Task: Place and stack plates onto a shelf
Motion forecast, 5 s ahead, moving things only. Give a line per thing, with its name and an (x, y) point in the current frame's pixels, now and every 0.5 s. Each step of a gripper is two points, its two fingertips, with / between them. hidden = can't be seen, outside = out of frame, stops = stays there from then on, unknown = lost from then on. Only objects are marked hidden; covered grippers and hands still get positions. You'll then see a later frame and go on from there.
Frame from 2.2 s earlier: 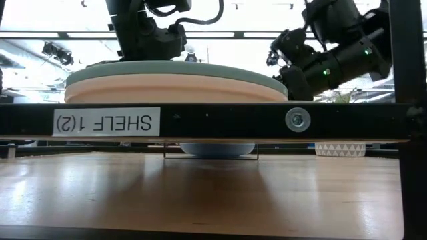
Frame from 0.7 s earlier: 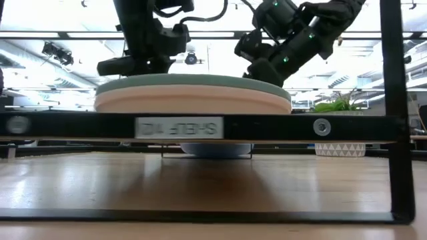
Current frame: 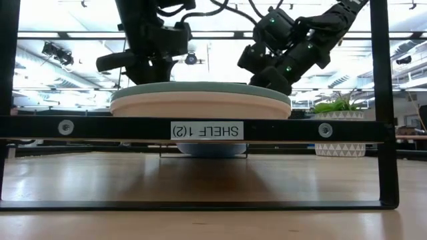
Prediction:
terracotta plate: hidden hidden hidden hidden hidden hidden (202, 101) (202, 101) (201, 101) (201, 98) (201, 77)
robot's left gripper: (165, 98)/(156, 103) (167, 57)/(159, 60) (155, 93)/(148, 96) (159, 98)/(154, 102) (151, 98)/(144, 102) (145, 90)/(139, 93) (160, 81)/(154, 86) (165, 74)/(153, 85) (172, 69)/(157, 83) (177, 88)/(165, 97) (171, 78)/(168, 81)
robot's right gripper: (231, 117)/(231, 117) (220, 82)/(220, 82) (224, 114)/(224, 114) (211, 126)/(211, 126) (220, 111)/(220, 111) (231, 129)/(231, 129) (231, 130)/(231, 130) (229, 129)/(229, 129) (228, 129)/(228, 129) (227, 129)/(227, 129) (238, 86)/(238, 86)

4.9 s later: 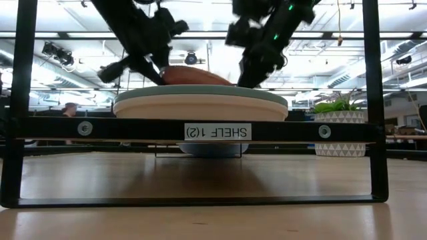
terracotta plate: (202, 85) (201, 41) (193, 56) (207, 92) stops
robot's left gripper: (172, 85)/(168, 88) (153, 51)/(146, 55) (143, 59)/(126, 66) (139, 67)/(111, 66) (3, 129)/outside outside outside outside outside outside outside
robot's right gripper: (233, 99)/(232, 99) (268, 42)/(268, 42) (273, 47)/(273, 48) (273, 55)/(273, 55) (274, 69)/(273, 69) (271, 64)/(270, 64) (271, 63)/(271, 64) (271, 64)/(271, 64) (266, 67)/(265, 67) stops

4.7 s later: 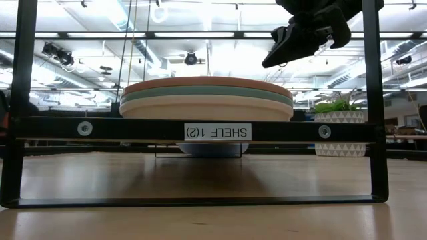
peach plate: (206, 111) (206, 111) (206, 111) (206, 111) (206, 111) (210, 111) (215, 111) (214, 111) (205, 110) (196, 110) (192, 110)
green plate: (206, 101) (206, 101) (206, 101) (206, 101) (206, 101) (210, 101) (215, 101) (214, 101) (205, 101) (196, 100) (192, 100)
terracotta plate: (207, 93) (207, 93) (207, 93) (207, 93) (207, 93) (211, 93) (215, 93) (214, 93) (205, 92) (196, 92) (192, 91)
beige plate: hidden (0, 107) (47, 59) (113, 53) (179, 46) (209, 59) (214, 79) (212, 79) (205, 81) (197, 82) (194, 83)
robot's left gripper: outside outside outside (98, 44)/(95, 45) (133, 71)/(131, 71) (134, 92)/(129, 93) (146, 90)/(123, 92) (159, 73)/(141, 74) (151, 49)/(134, 50) (169, 65)/(163, 69) (164, 95)/(159, 100)
robot's right gripper: (264, 64)/(263, 64) (264, 65)/(263, 65) (263, 65)/(263, 65) (260, 66)/(260, 66) (263, 70)/(263, 70) (265, 73)/(265, 73) (265, 73)/(265, 74) (265, 73)/(265, 73) (270, 91)/(270, 91) (264, 102)/(264, 102) (259, 119)/(259, 119)

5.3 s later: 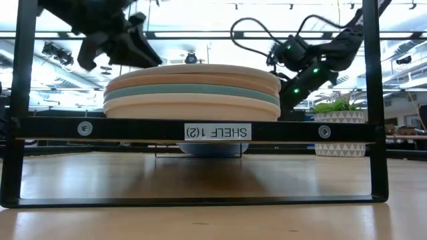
black metal shelf: (200, 125) (200, 125) (201, 124) (200, 121) (200, 121) (200, 121) (200, 121) (209, 122) (213, 123) stops
peach plate: (192, 110) (192, 110) (192, 108) (191, 100) (190, 99) (190, 99) (190, 99) (197, 103) (201, 106) stops
green plate: (192, 100) (192, 100) (192, 97) (191, 88) (190, 86) (190, 86) (190, 86) (198, 92) (201, 95) stops
terracotta plate: (192, 91) (192, 91) (192, 88) (191, 75) (191, 73) (191, 73) (191, 73) (198, 81) (201, 85) stops
beige plate: (194, 83) (194, 83) (194, 79) (193, 64) (192, 62) (192, 62) (192, 62) (199, 71) (202, 76) stops
blue plate: (213, 146) (214, 146) (220, 143) (227, 140) hidden hidden (279, 61) hidden hidden hidden hidden
robot's left gripper: (161, 62)/(157, 67) (145, 50)/(145, 51) (140, 57)/(140, 58) (140, 54)/(140, 54) (143, 47)/(143, 46) (143, 47)/(143, 46) (141, 42)/(139, 45) (141, 42)/(140, 45) (136, 52)/(134, 55) (121, 84)/(117, 86) (142, 100)/(139, 103)
robot's right gripper: (253, 124)/(254, 123) (240, 138)/(244, 141) (243, 149)/(247, 150) (248, 138)/(248, 138) (260, 76)/(260, 76) (245, 26)/(245, 27) (271, 74)/(271, 74) (260, 109)/(261, 109) (242, 106)/(245, 108) (275, 106)/(278, 107) (278, 99)/(281, 100)

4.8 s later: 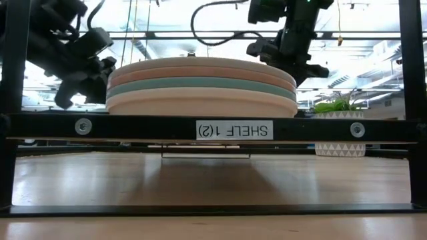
robot's left gripper: (134, 99)/(132, 103) (151, 102)/(149, 105) (150, 100)/(147, 102) (134, 69)/(133, 69) (122, 59)/(122, 59) (102, 52)/(102, 52) (101, 41)/(100, 41) stops
robot's right gripper: (276, 103)/(280, 104) (278, 85)/(281, 86) (298, 67)/(298, 67) (322, 82)/(322, 82) (326, 83)/(326, 83) (327, 73)/(327, 73) stops

